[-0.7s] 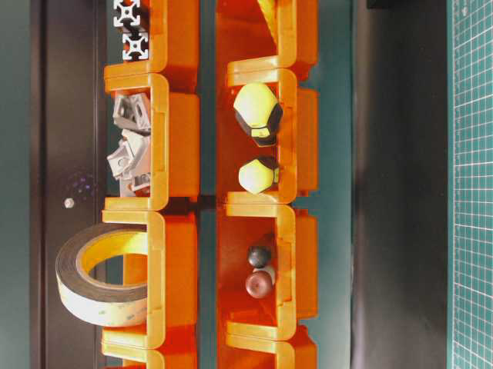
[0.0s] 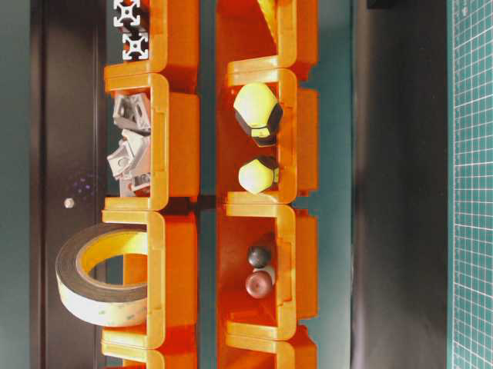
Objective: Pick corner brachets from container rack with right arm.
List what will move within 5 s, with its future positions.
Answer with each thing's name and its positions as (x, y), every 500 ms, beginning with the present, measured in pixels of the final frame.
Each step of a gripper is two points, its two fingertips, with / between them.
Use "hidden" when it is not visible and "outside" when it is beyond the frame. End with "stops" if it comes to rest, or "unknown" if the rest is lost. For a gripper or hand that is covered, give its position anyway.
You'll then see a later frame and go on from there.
silver corner bracket: (122, 160) (122, 160) (122, 160) (123, 161) (125, 161) (125, 160) (125, 158) (125, 157) (118, 158) (108, 157) (35, 142)
silver corner bracket: (132, 145) (132, 145) (133, 145) (133, 145) (134, 145) (132, 144) (130, 142) (128, 141) (118, 141) (104, 139) (25, 119)
black robot gripper: outside outside (88, 115)/(86, 109) (110, 135)/(108, 130) (132, 156)/(129, 151) (134, 155)/(131, 150) (135, 153)/(132, 149) (136, 152)/(133, 148) (128, 149)/(126, 145) (114, 147)/(111, 143) (30, 127)/(28, 122)

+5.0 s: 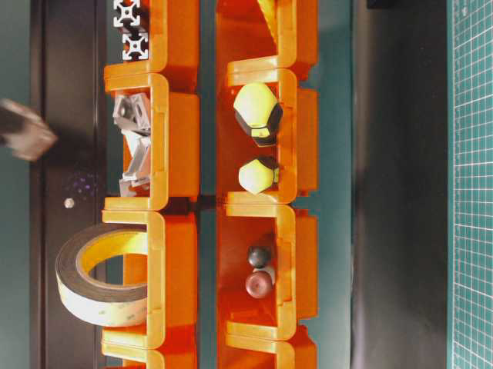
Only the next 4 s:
silver corner bracket: (31, 141) hidden hidden hidden (455, 153) (469, 190) hidden hidden hidden
silver corner bracket: (20, 118) hidden hidden hidden (452, 189) (469, 222) hidden hidden hidden
black robot gripper: (25, 125)/(23, 121) outside outside outside (446, 176)/(491, 125) (462, 209)/(491, 166) (467, 215)/(491, 162) (398, 183)/(436, 127) (300, 136)/(356, 85)

